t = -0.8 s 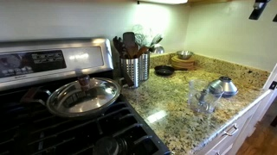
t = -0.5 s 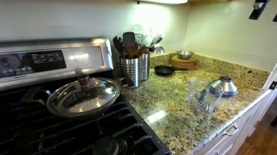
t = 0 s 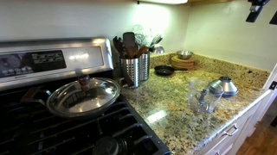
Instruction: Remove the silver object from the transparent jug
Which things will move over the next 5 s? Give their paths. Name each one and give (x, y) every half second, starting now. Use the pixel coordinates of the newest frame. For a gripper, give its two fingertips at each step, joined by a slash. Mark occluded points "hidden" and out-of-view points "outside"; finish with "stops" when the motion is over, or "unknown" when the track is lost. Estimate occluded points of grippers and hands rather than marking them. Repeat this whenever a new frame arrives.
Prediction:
silver chopper blade: (202, 99) (202, 99) (202, 99) (202, 99) (202, 99) (202, 99) (202, 99) (202, 99) (202, 98) (201, 92) (204, 83)
gripper: (272, 24)/(250, 22) (244, 40)/(224, 40) (222, 57)/(203, 58) (218, 60)/(200, 61) (215, 74)/(198, 77) (211, 85)/(200, 87) (208, 90)/(200, 92) (206, 92)/(202, 92) (205, 92)/(203, 92) (204, 87)/(202, 87) (205, 75)/(203, 75)

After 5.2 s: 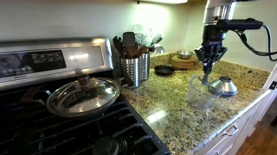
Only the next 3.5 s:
silver chopper blade: (206, 78) (206, 73) (204, 76) (201, 79) (188, 86) (184, 101) (181, 103) (181, 103)
transparent jug: (203, 92) (197, 83) (192, 81) (187, 80) stops
gripper: (208, 71)/(206, 71) (208, 64)/(206, 64) (206, 73)/(204, 73) (203, 71)/(201, 71) (190, 77)/(188, 78) (185, 95)/(183, 95) (184, 96)/(180, 97) (193, 87)/(181, 90)

